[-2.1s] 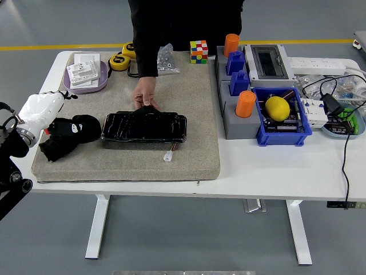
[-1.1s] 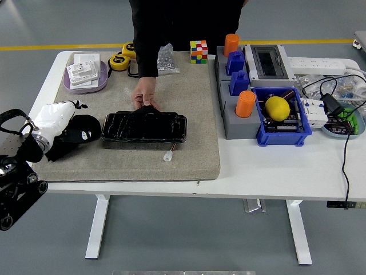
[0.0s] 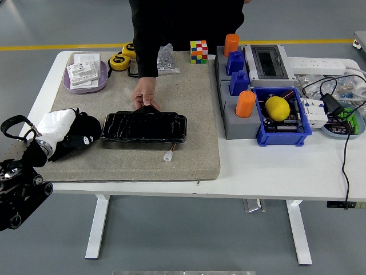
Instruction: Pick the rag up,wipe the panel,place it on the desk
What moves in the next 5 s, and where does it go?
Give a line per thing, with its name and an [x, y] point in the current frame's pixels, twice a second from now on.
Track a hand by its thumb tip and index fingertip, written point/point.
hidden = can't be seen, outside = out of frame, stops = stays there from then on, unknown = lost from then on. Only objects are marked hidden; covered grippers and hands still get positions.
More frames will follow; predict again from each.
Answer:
black rag with red trim: [69, 136] [68, 135] [68, 136] [72, 136] [65, 131] [77, 115] [91, 122] [105, 125] [132, 129] [154, 135] [163, 137]
left white robot hand: [93, 138]/[87, 115] [91, 137]/[85, 116] [90, 136]/[83, 116] [94, 132]/[87, 113] [86, 126]/[79, 108] [97, 108]/[89, 89] [112, 117]/[105, 97] [126, 121]/[119, 100] [154, 128]/[150, 106] [176, 135]/[174, 113] [184, 137]/[183, 115]

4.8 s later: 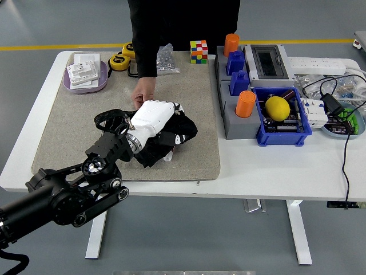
black rag with red trim: [163, 137] [162, 136] [146, 131] [133, 127] [112, 123] [98, 119] [100, 121] [122, 123] [143, 127] [160, 132] [166, 136]
left white robot hand: [184, 137]/[184, 115] [184, 137]/[183, 115] [168, 131]/[166, 109] [155, 126]/[152, 105] [135, 121]/[130, 100] [119, 116]/[113, 96] [122, 117]/[116, 97] [144, 120]/[139, 99] [164, 126]/[162, 103] [182, 132]/[181, 110] [188, 137]/[188, 114]

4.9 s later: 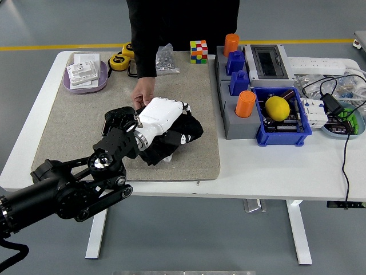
black rag with red trim: [168, 136] [158, 132] [142, 127] [122, 123] [108, 121] [111, 121] [130, 125] [151, 131] [161, 136] [158, 136] [140, 130]
left white robot hand: [190, 137]/[190, 115] [179, 133]/[178, 110] [163, 126]/[161, 104] [144, 121]/[140, 100] [129, 118]/[124, 97] [132, 119]/[127, 98] [152, 123]/[148, 102] [172, 130]/[170, 108] [183, 136]/[182, 114] [180, 136]/[178, 113] [162, 129]/[159, 107]

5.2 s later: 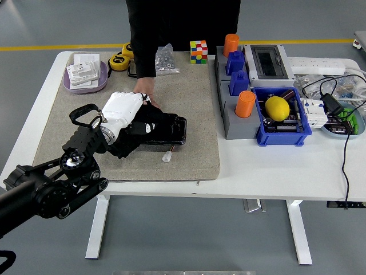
black rag with red trim: [132, 128] [111, 125] [98, 123] [83, 122] [71, 126] [66, 133] [64, 135] stops
left white robot hand: [154, 126]/[150, 105] [132, 123]/[126, 101] [118, 120]/[112, 100] [104, 118]/[97, 98] [92, 121]/[84, 102] [88, 128]/[79, 110] [86, 130]/[77, 112] [85, 130]/[77, 109] [88, 130]/[78, 105] [94, 124]/[80, 100] [99, 113]/[81, 89]
human hand on the right: [147, 105]/[160, 110] [146, 105]/[160, 110] [147, 105]/[160, 110] [147, 105]/[160, 110] [148, 105]/[160, 110] [147, 105]/[160, 110] [146, 105]/[159, 110] [143, 105]/[156, 108] [138, 104]/[151, 106] stops

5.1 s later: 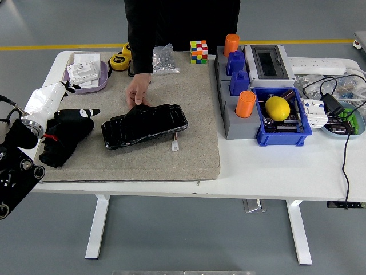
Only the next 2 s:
left white robot hand: [100, 111]/[81, 88] [100, 95]/[80, 70] [96, 78]/[75, 53] [96, 78]/[74, 52] [100, 81]/[79, 56]

